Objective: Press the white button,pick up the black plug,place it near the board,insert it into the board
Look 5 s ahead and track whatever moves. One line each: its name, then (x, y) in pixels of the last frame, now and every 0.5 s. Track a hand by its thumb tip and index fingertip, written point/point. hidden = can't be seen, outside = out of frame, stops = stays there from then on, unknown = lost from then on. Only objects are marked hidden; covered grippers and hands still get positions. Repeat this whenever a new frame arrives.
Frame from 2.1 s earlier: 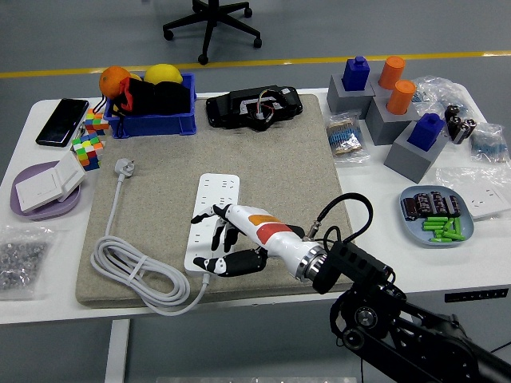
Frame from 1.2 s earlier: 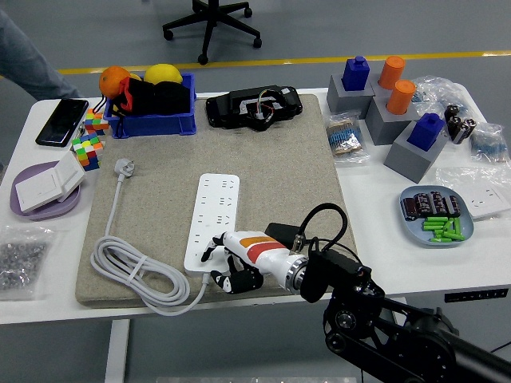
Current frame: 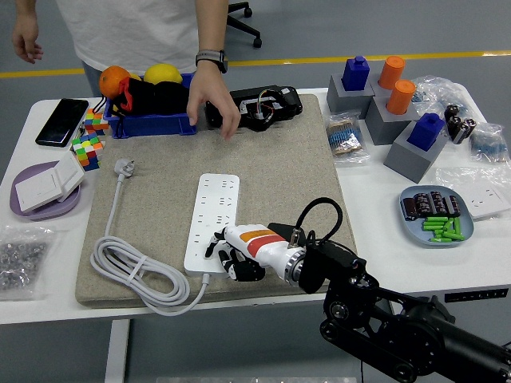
white and black robot hand: (221, 253)/(207, 255) (220, 251)/(205, 255) (222, 253)/(206, 259) (215, 248)/(199, 255) (219, 240)/(205, 239) (262, 228)/(256, 211) (273, 232)/(275, 209) (271, 243)/(283, 221) (281, 242)/(292, 223) (278, 247)/(286, 226) (279, 248)/(286, 227)
human hand with watch on the right: (192, 124)/(224, 137) (192, 182)/(242, 195) (196, 187)/(241, 193) stops
human hand on the left: (34, 57)/(33, 63) (105, 5)/(98, 10) (107, 18)/(107, 24) (111, 24)/(110, 31) (115, 29)/(114, 35) (115, 31)/(114, 37) (115, 33)/(114, 38) (117, 31)/(117, 37) stops

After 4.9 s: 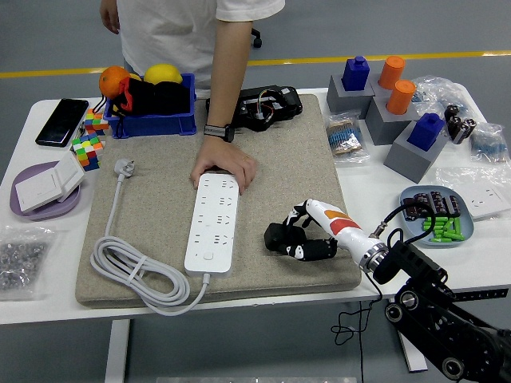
black power adapter plug: (285, 238) (285, 240) (285, 240) (274, 235) (248, 217) (223, 225) (232, 226) (234, 230) (233, 231) (232, 232) (228, 233)
white and black robot hand: (279, 247)/(285, 227) (280, 251)/(287, 228) (281, 251)/(287, 227) (270, 247)/(274, 222) (246, 231)/(250, 203) (220, 238)/(220, 210) (230, 237)/(229, 211) (231, 241)/(232, 214) (231, 242)/(231, 215) (232, 244)/(231, 216) (225, 246)/(224, 219)
human hand on the left: (117, 28)/(117, 34) (113, 27)/(113, 34) (113, 27)/(113, 34) (95, 58)/(85, 64) (61, 97)/(32, 104) (61, 99)/(22, 113) (61, 98)/(19, 109) stops

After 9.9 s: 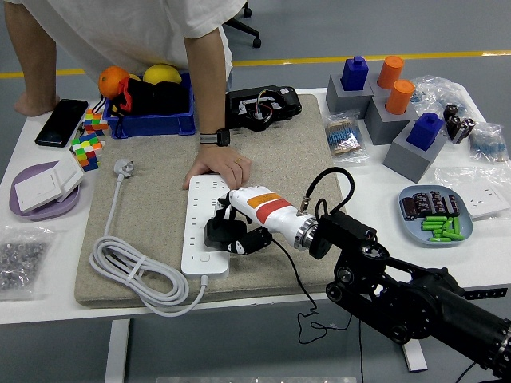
white and black robot hand: (222, 246)/(218, 219) (223, 243)/(220, 218) (223, 245)/(219, 219) (220, 250)/(216, 223) (220, 248)/(215, 223) (220, 248)/(215, 223) (214, 251)/(208, 222) (197, 244)/(188, 190) (202, 218)/(194, 152) (271, 180)/(268, 119) (355, 150)/(358, 97)
human hand with watch on the right: (184, 188)/(233, 190) (186, 188)/(234, 189) (186, 189)/(234, 190) (184, 190)/(232, 192) (184, 190)/(232, 191) (184, 190)/(232, 191) (185, 191)/(233, 192) (186, 190)/(234, 192) (188, 189)/(235, 192) (196, 153)/(227, 157) outside
human hand on the left: (58, 99)/(17, 110) (58, 99)/(17, 110) (58, 99)/(17, 110) (57, 100)/(16, 111) (57, 100)/(16, 111) (57, 100)/(16, 111) (58, 100)/(16, 111) (59, 99)/(17, 110) (57, 78)/(46, 88) outside (38, 22)/(47, 26)

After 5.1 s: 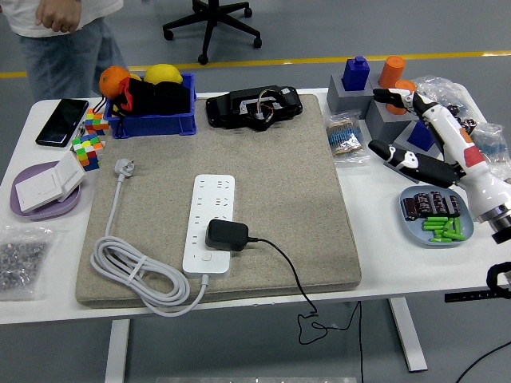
white and black robot hand: (370, 144)/(374, 93) (432, 169)/(453, 158) (434, 195)/(450, 197) (405, 205)/(416, 201) (412, 215)/(421, 211) (452, 223)/(464, 219) (492, 171)/(497, 160) (479, 163)/(492, 142) (454, 144)/(466, 115) (476, 135)/(481, 94) (505, 156)/(503, 73)

